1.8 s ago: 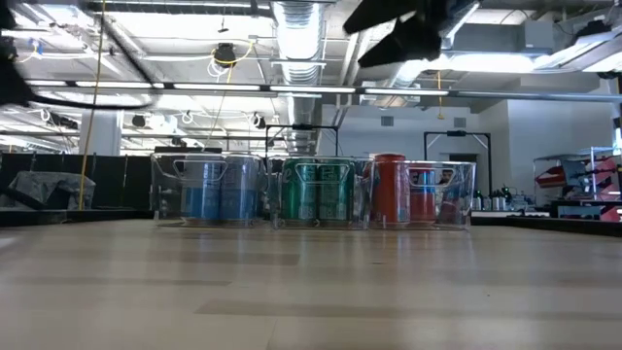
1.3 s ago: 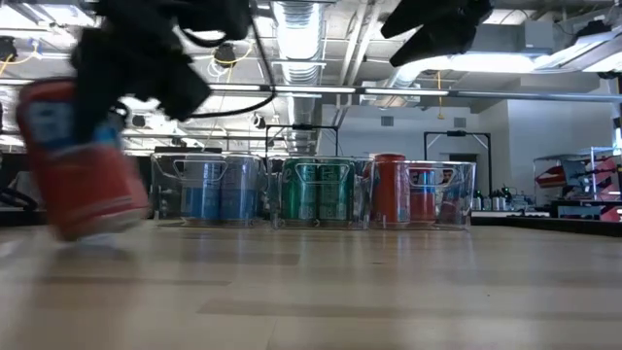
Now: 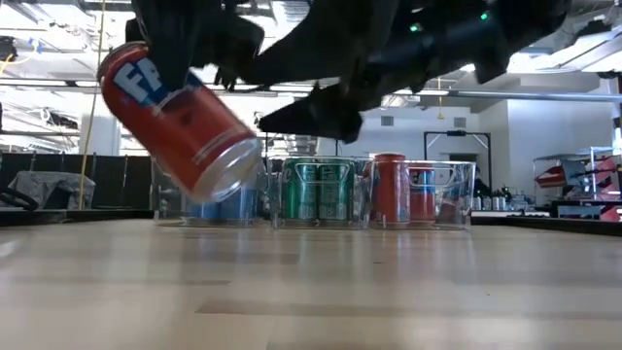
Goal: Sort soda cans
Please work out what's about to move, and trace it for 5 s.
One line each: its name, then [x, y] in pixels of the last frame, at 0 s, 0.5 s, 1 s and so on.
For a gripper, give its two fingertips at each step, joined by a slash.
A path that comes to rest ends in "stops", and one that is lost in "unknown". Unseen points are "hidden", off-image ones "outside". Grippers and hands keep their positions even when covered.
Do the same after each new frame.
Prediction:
red Fanta soda can: [179, 122] [197, 93] [193, 68] [188, 44] [187, 32] [187, 21] [205, 11] [250, 2] [263, 0] [262, 16] [260, 35]
robot's left gripper: [168, 146]/[176, 90] [196, 121]/[196, 60] [196, 109]/[198, 42] [187, 56]/outside [188, 38]/outside outside [227, 9]/outside outside outside outside [277, 14]/outside
robot's right gripper: [249, 78]/[264, 128] [212, 57]/[224, 121] [214, 59]/[222, 112] outside/[208, 61] outside/[208, 53] outside/[204, 32] outside/[206, 42] outside/[255, 17] outside/[267, 8] outside/[267, 6] outside/[258, 43]

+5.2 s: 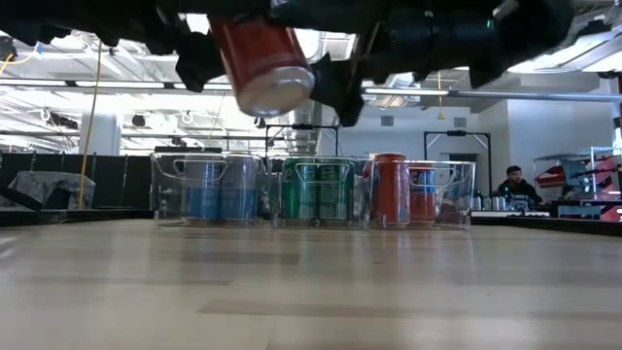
red Fanta soda can: [259, 43] [245, 68] [235, 96] [241, 135] [245, 166] [245, 166] [242, 166] [260, 169] [366, 51] [421, 86] [422, 129]
robot's left gripper: [272, 43]/outside [268, 51]/[262, 9] [253, 102]/[243, 77] [268, 173]/[261, 164] [280, 159]/[273, 143] [279, 150]/[271, 138] [260, 165]/[252, 160] [245, 173]/[244, 172] [196, 152]/[207, 157] [200, 144]/[209, 154] [180, 163]/[192, 165]
robot's right gripper: [270, 36]/[271, 89] [332, 63]/[338, 102] [304, 33]/[303, 68] [277, 52]/[282, 84] [282, 27]/[279, 81] [255, 67]/[255, 108] [223, 99]/[233, 135] [245, 103]/[250, 130] [353, 6]/[348, 37] [408, 51]/[412, 65] [423, 98]/[430, 107]

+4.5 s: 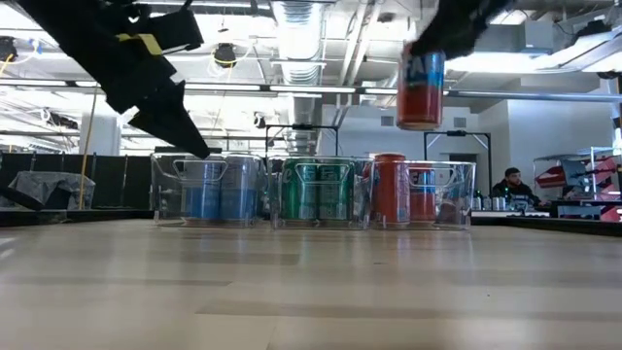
red Fanta soda can: [421, 86] [422, 129] [424, 172] [426, 190] stops
robot's left gripper: [200, 144]/[209, 154] [180, 163]/[192, 165] [178, 171]/[191, 174] [178, 175]/[190, 177] [180, 174]/[193, 174] [203, 150]/[214, 147] [232, 101]/[234, 94] [207, 46]/[207, 46] [173, 67]/[173, 67] [156, 91]/[156, 91] [156, 95]/[156, 95]
robot's right gripper: [408, 51]/[412, 65] [423, 98]/[430, 107] [413, 149]/[421, 154] [403, 170]/[418, 176] [414, 145]/[428, 155] [431, 71]/[436, 92] [431, 14]/[431, 16] outside outside [481, 19]/[481, 19] [507, 25]/[507, 25]

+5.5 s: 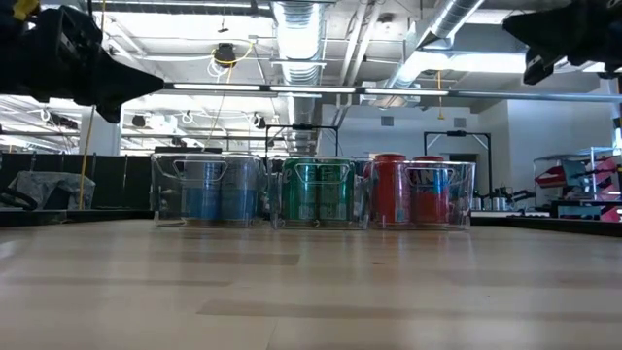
robot's left gripper: [161, 92]/[161, 92] [154, 86]/[154, 86] [160, 97]/[160, 97] [163, 113]/[163, 113] stops
robot's right gripper: [508, 23]/[508, 23] [502, 39]/[502, 39] [502, 43]/[502, 43] stops

